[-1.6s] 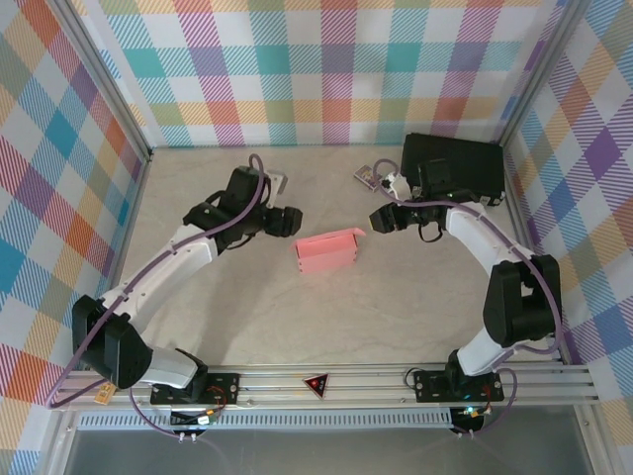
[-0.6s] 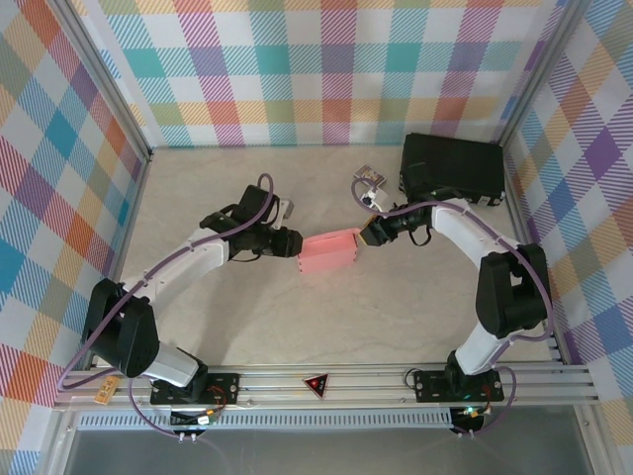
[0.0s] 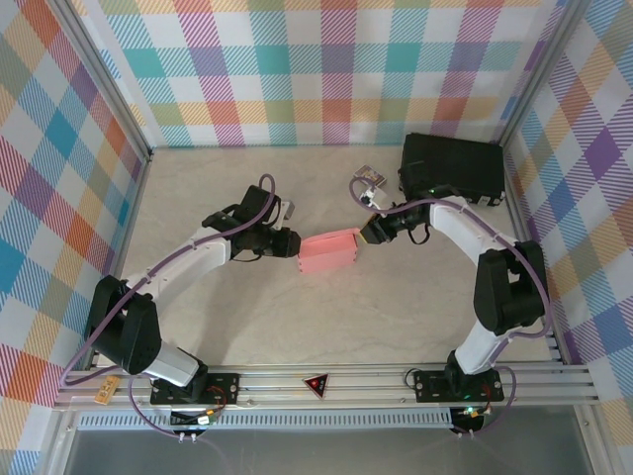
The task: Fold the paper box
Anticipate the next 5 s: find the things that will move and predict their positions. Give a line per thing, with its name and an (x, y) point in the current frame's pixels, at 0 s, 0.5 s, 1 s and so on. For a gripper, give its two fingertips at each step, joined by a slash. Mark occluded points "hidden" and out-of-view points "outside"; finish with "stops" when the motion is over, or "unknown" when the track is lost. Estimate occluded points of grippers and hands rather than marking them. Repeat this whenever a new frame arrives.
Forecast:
robot's right gripper: (360, 236)/(364, 230) (359, 235)/(362, 232) (359, 235)/(361, 232) (359, 238)/(362, 234) (361, 240)/(363, 237) (359, 240)/(359, 239) stops

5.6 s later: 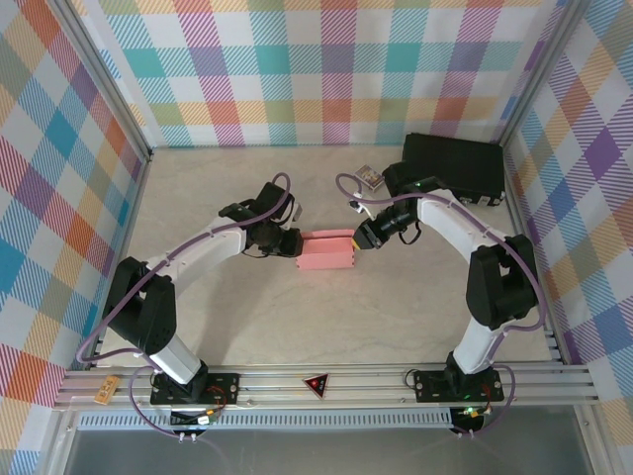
robot's left gripper: (293, 249)/(298, 250) (293, 249)/(298, 250) (291, 249)/(300, 250) (289, 243)/(303, 246) (293, 232)/(308, 233) (294, 240)/(308, 242) stops
robot's right gripper: (353, 245)/(355, 243) (355, 248)/(356, 248) (355, 249)/(356, 249) (355, 250)/(355, 249) (354, 249)/(355, 249) (354, 250)/(355, 249) (354, 251)/(356, 249) (351, 247)/(354, 245) (350, 246)/(355, 243) (349, 245)/(357, 241) (346, 235)/(356, 229)

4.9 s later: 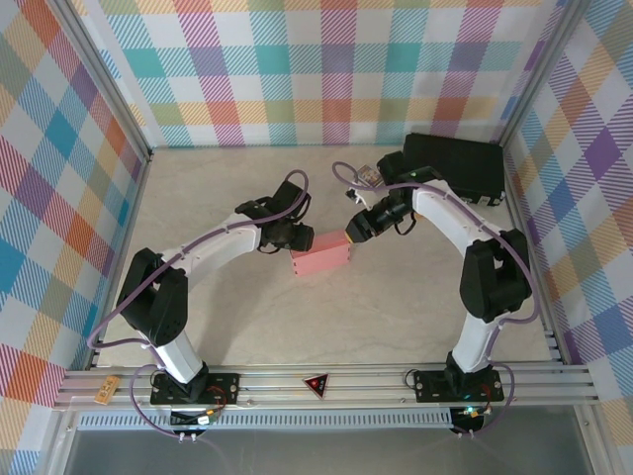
robot's left gripper: (291, 238)/(306, 242) (291, 238)/(306, 242) (287, 235)/(312, 242) (300, 234)/(320, 261) (310, 245)/(318, 262) (308, 236)/(313, 245) (312, 230)/(317, 250) (316, 226)/(330, 258) (214, 212)/(251, 213) (197, 241)/(231, 237) (206, 237)/(238, 235)
robot's right gripper: (348, 239)/(357, 232) (341, 241)/(350, 237) (341, 244)/(350, 240) (340, 243)/(350, 239) (340, 242)/(349, 239) (349, 232)/(362, 228) (381, 230)/(396, 230) (384, 228)/(402, 229) (417, 234)/(439, 237) (423, 224)/(448, 226) (420, 230)/(444, 230)

